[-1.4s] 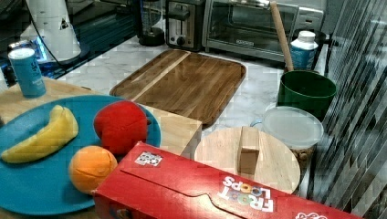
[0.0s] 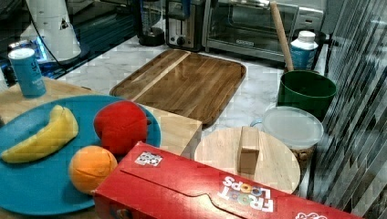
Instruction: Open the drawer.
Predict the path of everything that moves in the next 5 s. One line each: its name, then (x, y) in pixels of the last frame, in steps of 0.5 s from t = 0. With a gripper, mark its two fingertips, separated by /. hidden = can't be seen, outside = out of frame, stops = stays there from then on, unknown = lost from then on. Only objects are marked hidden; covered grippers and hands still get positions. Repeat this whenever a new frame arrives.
black robot gripper: (146, 21)/(186, 16) (133, 44)/(171, 36) (120, 67)/(156, 56) (123, 85)/(155, 71) (136, 98)/(163, 83) (139, 105)/(164, 90) (135, 109)/(162, 95) (131, 112)/(159, 100) (131, 113)/(160, 100) (136, 111)/(165, 99) (154, 100)/(180, 90)

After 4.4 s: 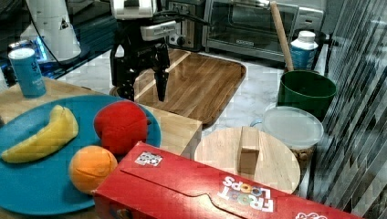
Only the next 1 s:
black robot gripper: (132, 113)/(161, 101) (151, 102)/(177, 92) (170, 91)/(193, 82)

